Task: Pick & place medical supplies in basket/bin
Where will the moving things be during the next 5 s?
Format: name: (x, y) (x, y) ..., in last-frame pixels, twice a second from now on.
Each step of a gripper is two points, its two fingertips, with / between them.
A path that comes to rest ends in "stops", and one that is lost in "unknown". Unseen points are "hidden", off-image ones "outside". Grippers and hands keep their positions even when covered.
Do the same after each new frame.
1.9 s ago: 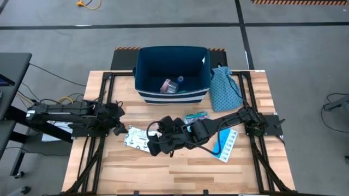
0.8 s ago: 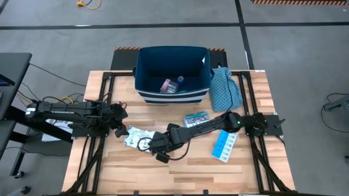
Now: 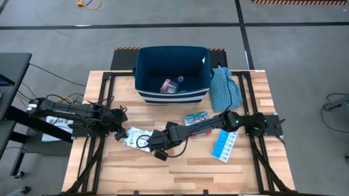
white patterned pouch: (142, 140) (142, 140) (141, 140) (142, 144) (143, 147) (145, 146) (147, 143) (148, 138) (149, 136) stops
robot's left gripper: (125, 132)/(128, 137) (128, 136)/(130, 141) (130, 137)/(132, 141) (131, 139)/(132, 140) (133, 139)/(133, 139) (135, 138)/(135, 138) (137, 134)/(137, 134) (137, 132)/(137, 132) (140, 129)/(140, 129) stops
robot's right gripper: (163, 141)/(163, 141) (162, 142)/(162, 142) (162, 140)/(162, 140) (162, 140)/(162, 140) (162, 140)/(162, 140) (166, 140)/(166, 140) (171, 139)/(171, 139) (174, 143)/(174, 143) (173, 143)/(173, 143) (171, 145)/(171, 145) (163, 152)/(163, 152)

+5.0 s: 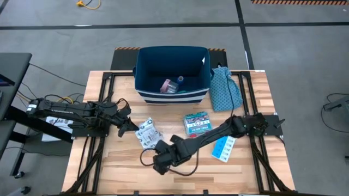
white patterned pouch: (149, 135) (148, 134) (147, 134) (146, 133) (144, 130) (144, 129) (144, 128) (144, 127) (144, 126) (141, 122) (139, 118)
robot's left gripper: (139, 129)/(139, 129) (139, 130)/(139, 130) (139, 130)/(139, 130) (138, 132)/(138, 132) (139, 133)/(139, 133) (138, 131)/(138, 133) (133, 126)/(135, 129) (129, 124)/(131, 126) (133, 126)/(135, 128) (135, 125)/(135, 125) (131, 116)/(131, 116)
robot's right gripper: (162, 152)/(162, 152) (158, 150)/(158, 150) (160, 149)/(160, 149) (157, 144)/(157, 144) (154, 139)/(154, 139) (153, 143)/(153, 143) (153, 144)/(153, 144) (153, 145)/(153, 145) (152, 145)/(152, 145) (152, 145)/(152, 145) (155, 147)/(155, 147)

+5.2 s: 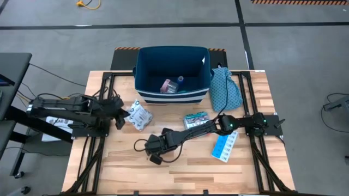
white patterned pouch: (139, 116) (138, 114) (139, 112) (145, 99) (152, 85) (157, 84) (160, 85) (162, 87) stops
robot's left gripper: (130, 114)/(130, 114) (131, 112)/(131, 112) (131, 107)/(131, 107) (139, 97)/(139, 97) (147, 61)/(147, 61) (158, 58)/(158, 58) (135, 53)/(135, 53) (119, 78)/(119, 78) (125, 96)/(125, 96) (146, 105)/(146, 105) (165, 118)/(165, 118)
robot's right gripper: (159, 149)/(159, 149) (160, 152)/(160, 152) (160, 151)/(160, 151) (160, 151)/(160, 151) (160, 151)/(160, 151) (160, 150)/(160, 150) (158, 142)/(158, 142) (157, 118)/(157, 118) (176, 118)/(176, 118) (206, 123)/(206, 123) (217, 125)/(217, 125)

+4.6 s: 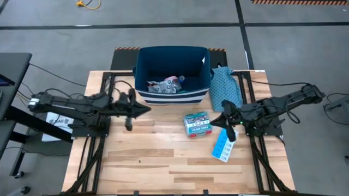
robot's left gripper: (152, 109)/(152, 109) (167, 119)/(167, 119) (168, 119)/(168, 119) (173, 123)/(173, 123) (186, 122)/(186, 122) (187, 123)/(187, 123) (187, 125)/(187, 125) (191, 130)/(191, 130) (195, 138)/(195, 142) (193, 151)/(193, 159) (192, 159)/(191, 167)
robot's right gripper: (209, 124)/(209, 124) (218, 125)/(218, 125) (230, 137)/(230, 137) (236, 142)/(236, 142) (241, 146)/(241, 146) (241, 146)/(241, 146) (236, 147)/(236, 147) (236, 148)/(236, 148) (236, 148)/(236, 148) (237, 146)/(237, 146) (237, 145)/(237, 145)

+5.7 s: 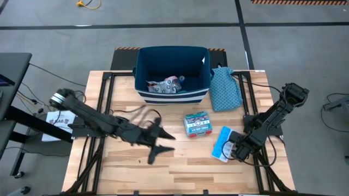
blue and white pill organizer: (225, 144) (225, 144) (225, 144) (225, 144) (225, 144) (225, 144) (225, 144) (225, 144) (224, 144) (219, 143) (212, 142)
robot's left gripper: (176, 140)/(175, 149) (152, 117)/(153, 126) (147, 117)/(145, 127) (134, 109)/(132, 119) (134, 110)/(132, 119) (141, 109)/(140, 118) (142, 112)/(141, 121) stops
robot's right gripper: (239, 145)/(239, 145) (239, 144)/(239, 144) (240, 143)/(240, 143) (240, 139)/(240, 139) (239, 138)/(239, 138) (240, 141)/(240, 141) (241, 139)/(241, 139) (238, 141)/(238, 141) (235, 145)/(235, 145) (231, 140)/(231, 140) (222, 142)/(222, 142)

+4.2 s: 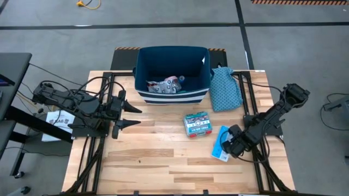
blue and white pill organizer: (224, 144) (216, 142) (209, 141) (206, 140) (206, 140) (206, 140) (206, 140) (206, 140) (206, 140) (206, 140) (203, 142)
robot's left gripper: (142, 112)/(141, 122) (142, 113)/(141, 122) (142, 113)/(141, 122) (142, 113)/(141, 122) (142, 114)/(142, 122) (150, 120)/(151, 127) (159, 129)/(160, 136) (171, 141)/(172, 149) (181, 155)/(182, 162) (180, 157)/(181, 164) (169, 156)/(169, 164)
robot's right gripper: (235, 143)/(235, 143) (227, 139)/(227, 139) (218, 144)/(218, 144) (210, 153)/(210, 153) (220, 125)/(220, 125) (225, 118)/(225, 118) (231, 120)/(231, 120) (231, 121)/(231, 121) (230, 123)/(230, 123) (224, 127)/(224, 127) (218, 130)/(218, 130)

